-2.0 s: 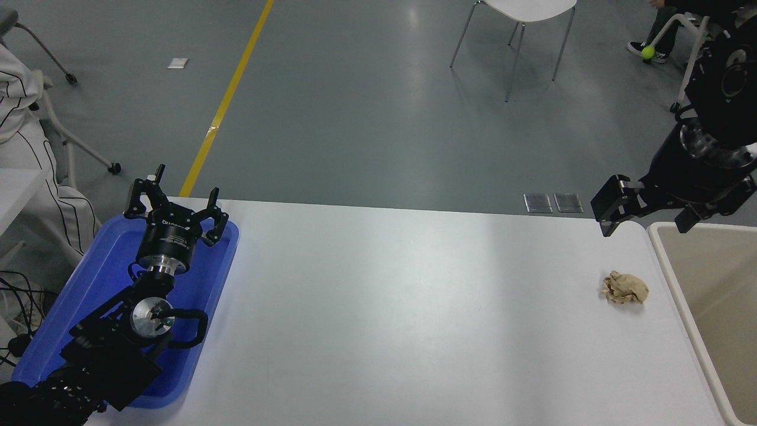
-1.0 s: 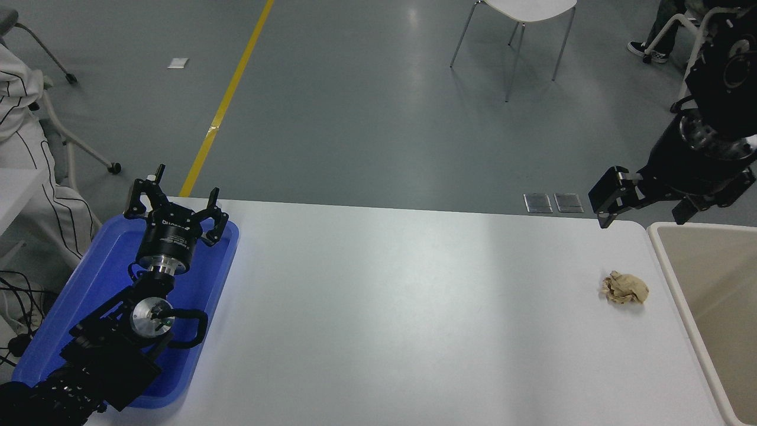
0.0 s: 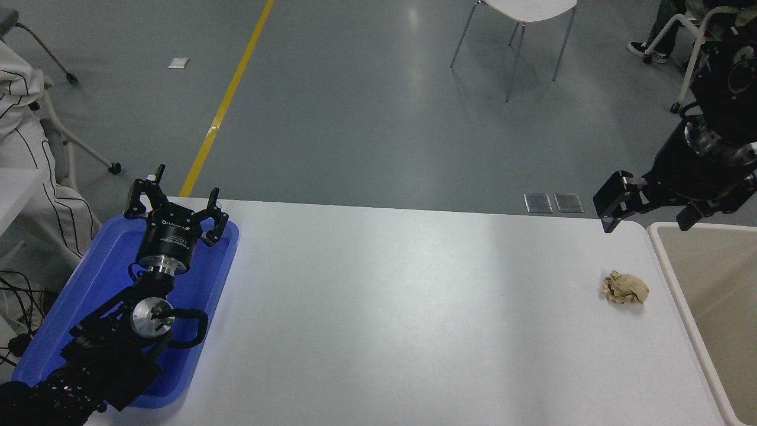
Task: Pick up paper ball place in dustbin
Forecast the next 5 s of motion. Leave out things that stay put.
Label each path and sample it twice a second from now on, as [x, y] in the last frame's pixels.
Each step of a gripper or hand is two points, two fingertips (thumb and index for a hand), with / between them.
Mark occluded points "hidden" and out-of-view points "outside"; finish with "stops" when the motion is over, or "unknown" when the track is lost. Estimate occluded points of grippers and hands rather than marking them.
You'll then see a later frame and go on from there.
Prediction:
crumpled brown paper ball: [626, 288] [626, 288] [626, 288] [626, 288] [625, 288] [624, 288] [622, 289] [621, 288] [616, 284] [619, 278] [636, 262]
robot's right gripper: [610, 225]/[681, 223] [610, 221]/[678, 224] [615, 211]/[679, 219] [626, 231]/[683, 243] [637, 255]/[690, 271] [617, 262]/[664, 280] [614, 274]/[659, 293] [621, 281]/[644, 291] [619, 299]/[619, 299] [610, 303]/[610, 303] [638, 284]/[638, 284]

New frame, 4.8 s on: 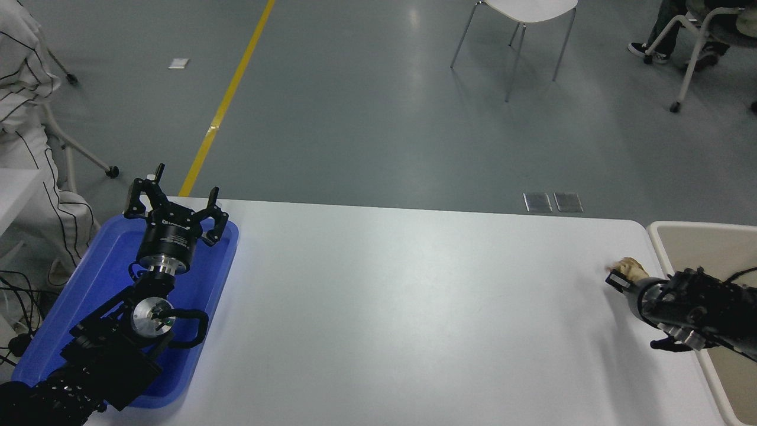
crumpled brown paper ball: [629, 271] [646, 250] [669, 222] [694, 198] [731, 208] [756, 220] hidden hidden hidden hidden hidden
robot's right gripper: [623, 294]/[623, 294] [652, 274]/[652, 274] [676, 247]/[676, 247] [717, 218]/[717, 218] [753, 210]/[753, 210] outside outside outside outside outside outside

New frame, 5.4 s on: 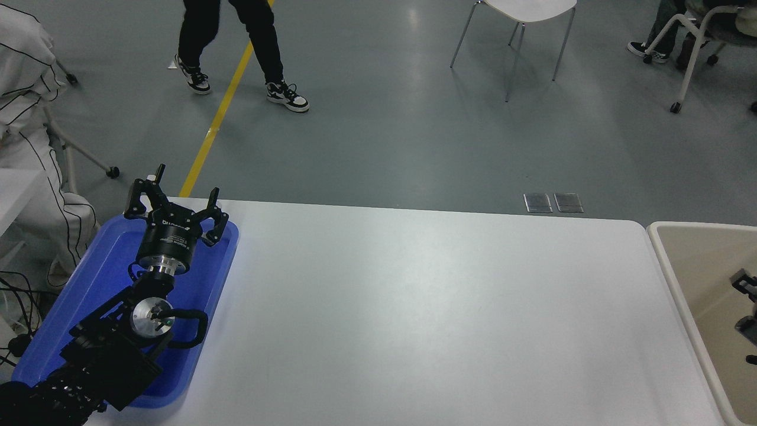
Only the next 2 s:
passerby's hand: outside [305, 21]/[298, 25] [455, 58]/[448, 65] [562, 126]/[553, 130] outside
robot's right gripper: outside outside [726, 236]/[734, 284] [692, 192]/[663, 233] [659, 175]/[615, 205]

